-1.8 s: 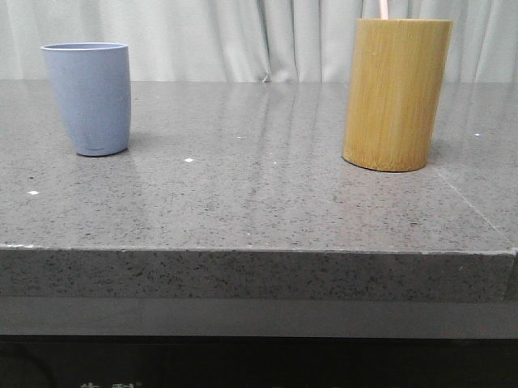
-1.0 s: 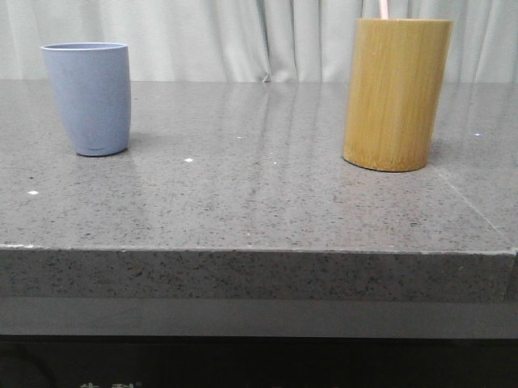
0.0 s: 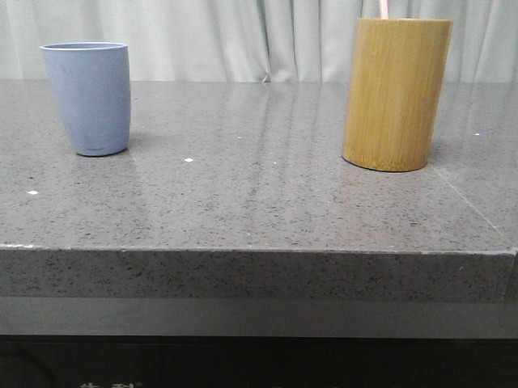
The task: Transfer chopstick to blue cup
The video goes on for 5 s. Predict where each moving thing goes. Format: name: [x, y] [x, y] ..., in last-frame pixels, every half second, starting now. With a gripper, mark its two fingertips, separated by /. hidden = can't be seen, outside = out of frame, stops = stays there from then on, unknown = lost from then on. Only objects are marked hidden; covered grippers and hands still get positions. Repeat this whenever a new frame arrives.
blue cup: [91, 97] [91, 97] [91, 97] [91, 97] [91, 97] [91, 97] [91, 97] [92, 97] [96, 96] [184, 46] [254, 98]
black gripper: outside outside outside outside outside outside [97, 55]/[168, 61] [112, 66]/[148, 76] [117, 66]/[137, 74] [202, 3]/[222, 12] [279, 63]/[299, 71]

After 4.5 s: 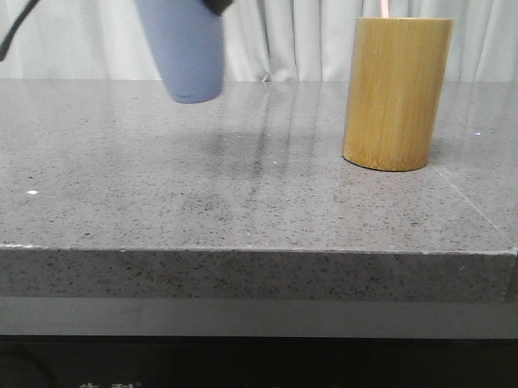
blue cup: [185, 45] [254, 98] [253, 106] [259, 106] stops
black gripper: [203, 2]/[223, 11] [279, 63]/[299, 71] [278, 74]/[299, 82] [266, 64]/[325, 70] [251, 35]/[309, 41] [236, 6]/[294, 11] outside outside outside outside outside

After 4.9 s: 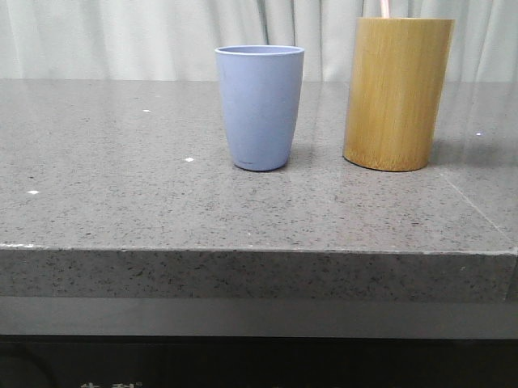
pink chopstick: [384, 16] [384, 16] [384, 16] [416, 10] [362, 16] [305, 23] [249, 29] [235, 32] [240, 34] stops

